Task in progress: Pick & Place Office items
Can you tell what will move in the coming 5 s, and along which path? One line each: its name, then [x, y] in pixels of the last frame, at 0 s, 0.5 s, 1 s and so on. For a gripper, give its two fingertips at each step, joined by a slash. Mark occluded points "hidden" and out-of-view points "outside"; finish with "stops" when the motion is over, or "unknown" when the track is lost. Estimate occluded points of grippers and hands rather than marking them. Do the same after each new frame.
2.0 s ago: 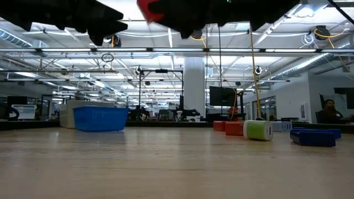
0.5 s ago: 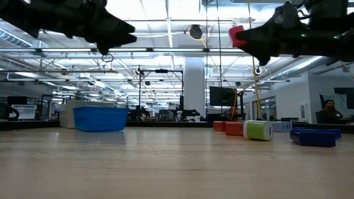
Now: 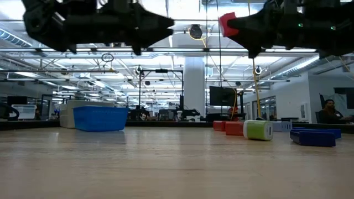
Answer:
red charger block: [229, 25] [206, 14] [198, 14] [197, 12] [197, 11] [197, 11] [197, 11] [197, 10] [184, 9] [148, 32] [115, 68]
robot's left gripper: [174, 30]/[175, 22] [191, 20]/[192, 9] [192, 18]/[192, 7] [192, 16]/[192, 5] [193, 13]/[194, 1] [193, 12]/[194, 0] [193, 12]/[194, 1] [193, 11]/[194, 2] [183, 6]/outside [145, 29]/[148, 24] [110, 65]/[116, 62]
robot's right gripper: [227, 24]/[224, 32] [204, 15]/[202, 24] [197, 14]/[194, 24] [196, 10]/[193, 20] [195, 10]/[193, 20] [195, 10]/[193, 20] [195, 10]/[193, 20] [195, 11]/[193, 21] [196, 16]/[193, 28] stops

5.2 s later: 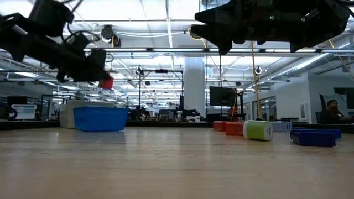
red charger block: [106, 83] [95, 93] [88, 99] hidden hidden hidden hidden hidden hidden hidden hidden
robot's left gripper: [104, 80]/[110, 78] [91, 93]/[99, 91] [86, 100]/[94, 99] [84, 101]/[93, 100] [84, 101]/[94, 100] [98, 99]/[106, 97] [125, 72]/[127, 63] [127, 60]/[126, 52] stops
robot's right gripper: [196, 17]/[193, 29] [196, 18]/[193, 29] [196, 18]/[193, 29] [196, 18]/[193, 29] [196, 18]/[193, 29] [196, 18]/[193, 29] [195, 31]/[193, 41] [233, 97]/[240, 97] [264, 115]/[275, 114] [273, 120]/[285, 117] [274, 129]/[284, 126]

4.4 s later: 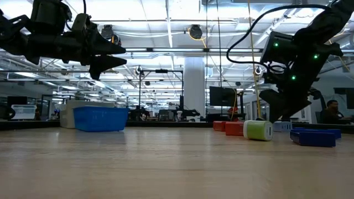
white USB charger: [280, 127] [280, 127] [279, 127] [251, 117] [225, 69] [217, 50] [207, 54] [197, 61] [193, 64] stops
robot's left gripper: [127, 61]/[126, 51] [127, 61]/[126, 52] [127, 62]/[126, 52] [127, 61]/[126, 53] [127, 62]/[126, 52] [129, 75]/[130, 60] [159, 75]/[162, 53] [183, 71]/[188, 48] [191, 71]/[197, 49] [192, 68]/[196, 55] [192, 67]/[196, 56]
robot's right gripper: [272, 119]/[284, 116] [274, 128]/[285, 125] [274, 129]/[283, 127] [251, 116]/[259, 118] [224, 65]/[226, 76] [220, 45]/[219, 55] [203, 61]/[205, 62] [196, 68]/[199, 66] stops

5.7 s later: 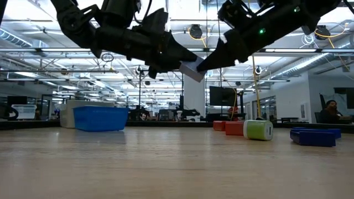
white USB charger: [193, 69] [163, 62] [134, 56] [109, 57] [92, 69] [84, 81] [84, 93] hidden hidden hidden hidden
robot's left gripper: [193, 63]/[195, 58] [175, 50]/[177, 46] [133, 43]/[134, 38] [106, 54]/[109, 51] [87, 66]/[93, 64] [81, 77]/[88, 74] [83, 91]/[89, 88] [81, 101]/[88, 98] [85, 106]/[94, 103] [85, 108]/[95, 104] [109, 90]/[114, 84]
robot's right gripper: [200, 68]/[204, 67] [220, 54]/[221, 58] [238, 24]/[234, 35] [246, 24]/[241, 36] [246, 26]/[241, 38] [245, 26]/[241, 38] [243, 28]/[239, 39] [237, 35]/[234, 46] stops

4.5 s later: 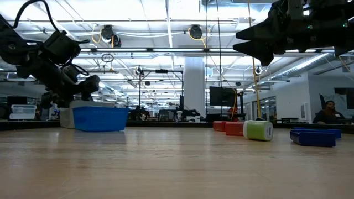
robot's left gripper: [85, 108]/[95, 104] [109, 90]/[114, 84] [120, 61]/[120, 51] [120, 38]/[115, 29] [114, 27]/[104, 15] [115, 41]/[114, 35] [91, 38]/[88, 33] [82, 46]/[79, 41] [86, 44]/[83, 39] [86, 42]/[83, 37] [86, 41]/[83, 35]
robot's right gripper: [236, 35]/[234, 46] [236, 35]/[234, 46] [237, 42]/[235, 51] [237, 41]/[235, 51] [237, 41]/[235, 51] [237, 43]/[235, 52] [237, 45]/[235, 54] [249, 47]/[248, 53] [310, 99]/[312, 100] [319, 128]/[322, 129] [331, 144]/[333, 143]

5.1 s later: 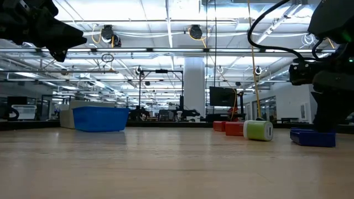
small flat blue box: [315, 133] [301, 122] [269, 93] [237, 46] [215, 38] [201, 32] [192, 49] [191, 54] [192, 57] stops
robot's left gripper: [86, 41]/[83, 35] [87, 40]/[83, 34] [87, 40]/[83, 34] [90, 45]/[87, 39] [107, 50]/[106, 38] [126, 45]/[125, 26] [156, 46]/[159, 26] [181, 56]/[187, 37] [191, 61]/[198, 42] [192, 59]/[198, 43] [192, 56]/[195, 50]
robot's right gripper: [331, 144]/[333, 143] [317, 129]/[318, 130] [277, 95]/[277, 98] [236, 43]/[236, 49] [215, 36]/[214, 42] [202, 35]/[202, 40] [193, 55]/[195, 56] [194, 59]/[196, 59] stops

